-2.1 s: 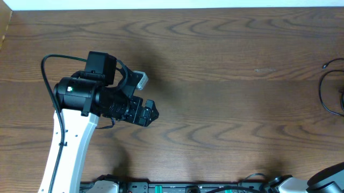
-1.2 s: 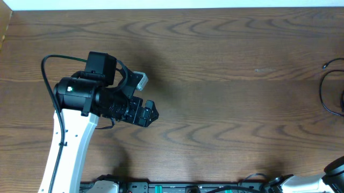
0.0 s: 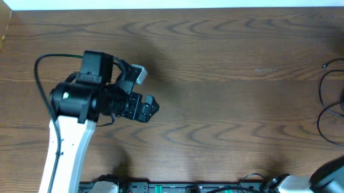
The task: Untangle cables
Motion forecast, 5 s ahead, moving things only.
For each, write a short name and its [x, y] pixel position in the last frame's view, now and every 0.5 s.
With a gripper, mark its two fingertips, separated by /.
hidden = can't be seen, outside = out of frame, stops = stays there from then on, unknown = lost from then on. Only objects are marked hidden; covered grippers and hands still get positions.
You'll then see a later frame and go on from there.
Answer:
robot's left gripper: [133, 98]/[158, 107] [109, 104]/[141, 117] [98, 118]/[132, 130] [98, 121]/[132, 133] stops
robot's right gripper: outside outside [296, 98]/[325, 90] [268, 127]/[301, 100] [238, 188]/[252, 148] [262, 144]/[303, 123] [269, 99]/[304, 90] [268, 89]/[302, 81] [259, 98]/[289, 92] [257, 102]/[285, 96] [254, 112]/[279, 111]

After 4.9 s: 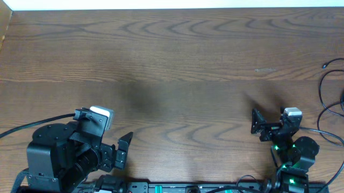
robot's left gripper: [98, 122]/[132, 134] [98, 122]/[132, 134] [98, 123]/[132, 135] [98, 123]/[132, 136] [98, 123]/[132, 135] [98, 122]/[132, 134] [109, 110]/[140, 122] [105, 128]/[135, 133] [111, 120]/[139, 122] [114, 117]/[141, 121] [114, 115]/[141, 122]
robot's right gripper: [253, 110]/[279, 108] [254, 114]/[279, 115] [254, 114]/[279, 115] [254, 113]/[279, 114] [249, 111]/[276, 106] [245, 112]/[272, 105] stops

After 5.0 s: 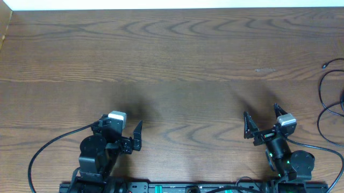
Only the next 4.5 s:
robot's left gripper: [114, 115]/[141, 122] [116, 115]/[143, 122] [117, 116]/[143, 123] [115, 115]/[142, 122] [115, 113]/[141, 119] [104, 114]/[132, 117] [104, 118]/[131, 120] stops

